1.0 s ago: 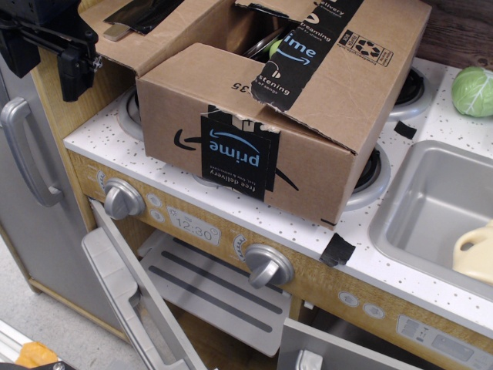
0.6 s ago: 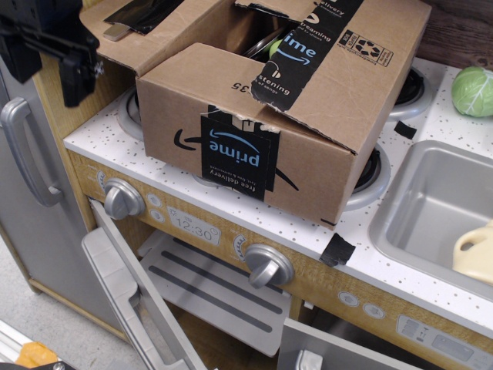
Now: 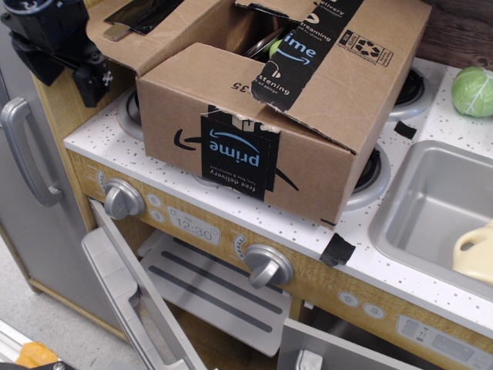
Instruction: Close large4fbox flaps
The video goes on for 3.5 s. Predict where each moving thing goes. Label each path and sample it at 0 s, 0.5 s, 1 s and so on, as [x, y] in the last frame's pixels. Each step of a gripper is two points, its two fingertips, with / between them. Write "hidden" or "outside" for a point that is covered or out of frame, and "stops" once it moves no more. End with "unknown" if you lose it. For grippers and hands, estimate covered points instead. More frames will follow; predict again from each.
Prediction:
black robot gripper: [48, 85]/[90, 106] [55, 62]/[96, 89] [59, 38]/[101, 72] [90, 14]/[139, 49] [129, 0]/[182, 31] [172, 15]/[227, 40] [190, 45]/[246, 59] [208, 69]/[263, 76]

